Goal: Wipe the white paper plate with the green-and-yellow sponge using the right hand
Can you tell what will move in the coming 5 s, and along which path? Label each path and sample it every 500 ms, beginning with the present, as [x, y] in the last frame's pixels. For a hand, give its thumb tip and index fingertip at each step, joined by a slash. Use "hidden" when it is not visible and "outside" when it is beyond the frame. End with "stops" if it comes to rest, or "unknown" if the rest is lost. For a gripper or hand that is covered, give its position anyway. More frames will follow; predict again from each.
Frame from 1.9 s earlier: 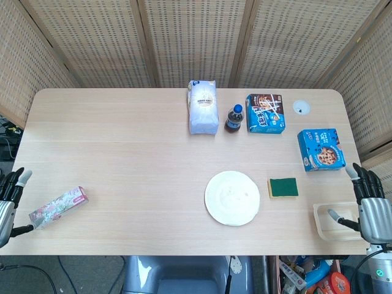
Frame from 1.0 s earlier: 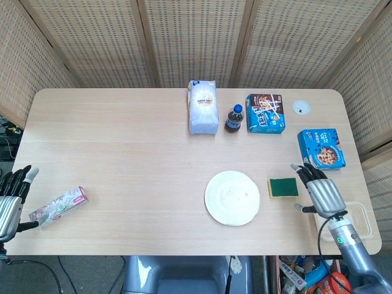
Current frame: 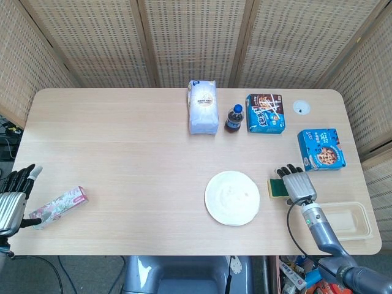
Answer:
green-and-yellow sponge: [283, 187] [283, 187] [279, 184] [273, 178] [266, 179] [259, 184] [254, 187] [253, 188] [255, 188] [254, 187] [252, 185]
right robot hand: [286, 200]/[275, 170] [284, 198]/[275, 175] [280, 194]/[270, 173] [275, 189]/[255, 173] [267, 189]/[250, 172] [260, 195]/[247, 174] [256, 197]/[243, 176] [254, 199]/[241, 178] [256, 199]/[243, 178] [254, 198]/[241, 176] [252, 196]/[238, 176]

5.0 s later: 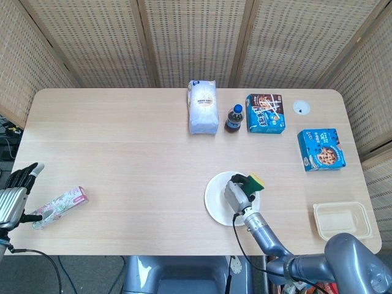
green-and-yellow sponge: [252, 185] [255, 187] [257, 187] [250, 183] [227, 195] [223, 192] [229, 190] [236, 195] [239, 196] [235, 196] [243, 180]
right robot hand: [252, 196]/[238, 176] [255, 198]/[241, 177] [257, 198]/[243, 178] [249, 194]/[230, 178] [230, 205]/[219, 183] [226, 202]/[215, 181] [232, 200]/[222, 179] [238, 204]/[229, 183] [241, 205]/[231, 185] [238, 205]/[228, 184] [247, 188]/[235, 168]

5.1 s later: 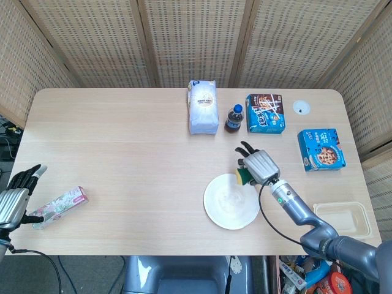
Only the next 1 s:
green-and-yellow sponge: [247, 175] [257, 164] [259, 162]
left robot hand: [53, 212]/[47, 166] [52, 211]/[44, 164] [49, 210]/[39, 163]
right robot hand: [252, 183]/[239, 163] [258, 175]/[246, 145] [278, 181]/[271, 142]

